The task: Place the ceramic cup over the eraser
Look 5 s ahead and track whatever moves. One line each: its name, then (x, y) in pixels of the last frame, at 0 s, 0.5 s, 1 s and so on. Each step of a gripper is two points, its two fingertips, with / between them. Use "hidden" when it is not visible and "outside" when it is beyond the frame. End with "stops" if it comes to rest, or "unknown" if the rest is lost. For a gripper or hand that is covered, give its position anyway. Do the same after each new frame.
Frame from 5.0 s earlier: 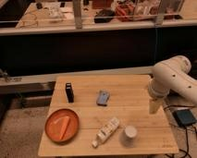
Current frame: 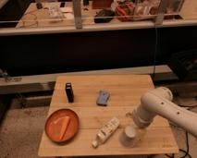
robot's right gripper: (137, 142)/(126, 119) (135, 143)/(124, 121) (133, 144)/(123, 122) (133, 145)/(122, 123) (132, 146)/(121, 124) (132, 146)/(121, 124) (132, 147)/(121, 124) (132, 147)/(121, 125) (132, 148)/(121, 125) stops

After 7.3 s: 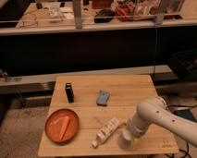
white ceramic cup: (126, 140) (126, 138) (126, 137) (126, 136) (125, 135) stops
robot's right gripper: (131, 148)/(122, 131) (129, 139)/(127, 136) (130, 141)/(127, 134) (132, 142)/(125, 128) (132, 144)/(123, 125) (127, 133)/(124, 126) (127, 133)/(122, 123) (134, 137)/(121, 115) (138, 140)/(122, 117) (137, 147)/(122, 124) (134, 147)/(121, 124)

